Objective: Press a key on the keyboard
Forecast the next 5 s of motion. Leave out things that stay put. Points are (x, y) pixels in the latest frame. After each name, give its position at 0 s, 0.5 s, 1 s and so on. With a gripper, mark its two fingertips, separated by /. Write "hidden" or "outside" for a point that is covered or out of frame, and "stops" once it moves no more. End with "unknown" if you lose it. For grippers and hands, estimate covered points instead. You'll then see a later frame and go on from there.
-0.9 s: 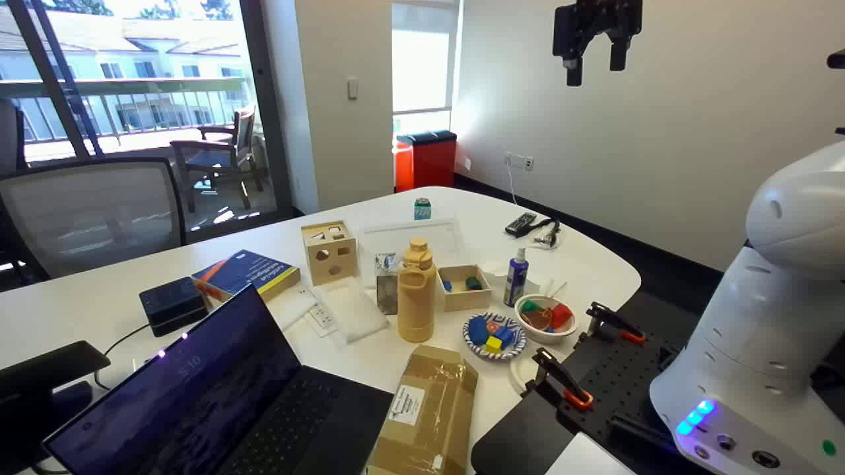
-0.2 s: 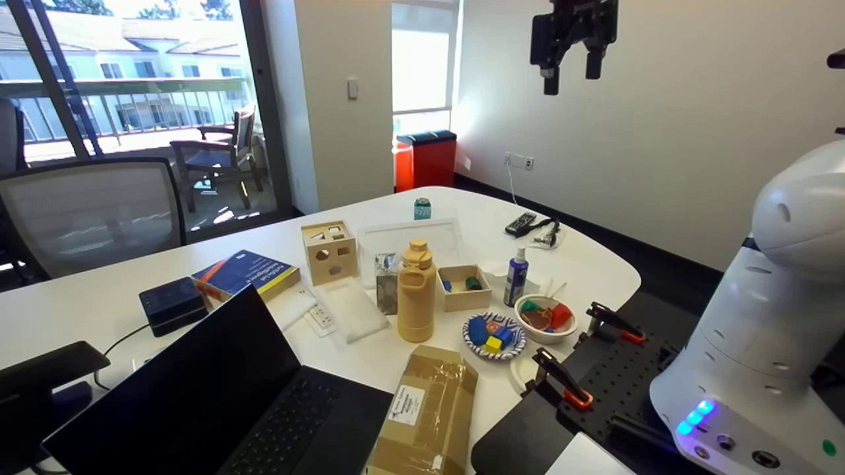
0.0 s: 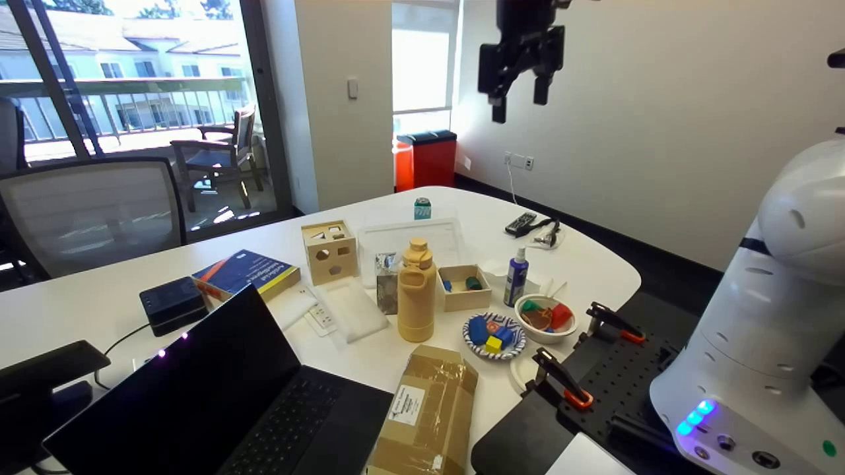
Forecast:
gripper: (538, 107)/(501, 124) (424, 203)/(384, 227) (378, 320)/(335, 361) (336, 384)/(315, 406) (296, 440)/(296, 440) (294, 447)/(293, 447) (292, 456)/(291, 457) (295, 464)/(295, 464) (294, 463)/(294, 464) (274, 432)/(271, 435) (290, 379)/(263, 405)

